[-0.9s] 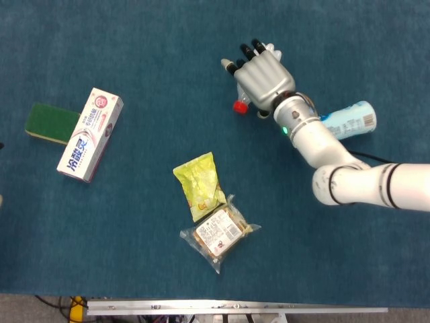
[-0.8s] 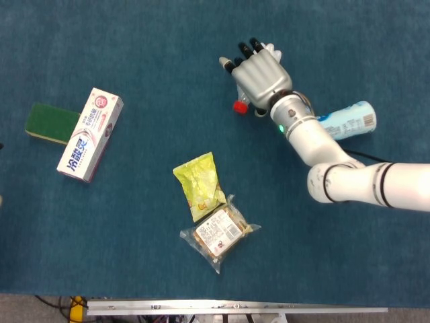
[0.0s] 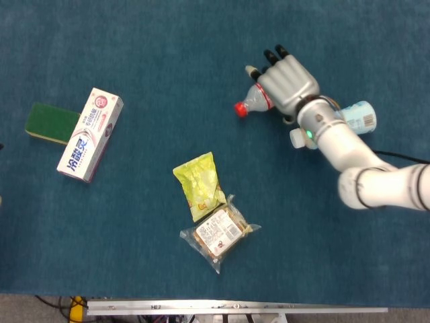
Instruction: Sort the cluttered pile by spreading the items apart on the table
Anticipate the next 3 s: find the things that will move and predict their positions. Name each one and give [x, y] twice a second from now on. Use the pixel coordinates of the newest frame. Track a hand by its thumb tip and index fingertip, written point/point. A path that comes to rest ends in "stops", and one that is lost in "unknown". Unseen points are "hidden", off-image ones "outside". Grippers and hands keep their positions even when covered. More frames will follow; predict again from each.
cola bottle with red cap and label: [271, 93] [270, 93] [289, 102] [293, 104] [289, 102] stops
right robot hand: [287, 121]/[248, 69] [278, 122]/[240, 69] [285, 133]/[247, 82] [303, 130]/[265, 73] [350, 121]/[326, 52] outside outside

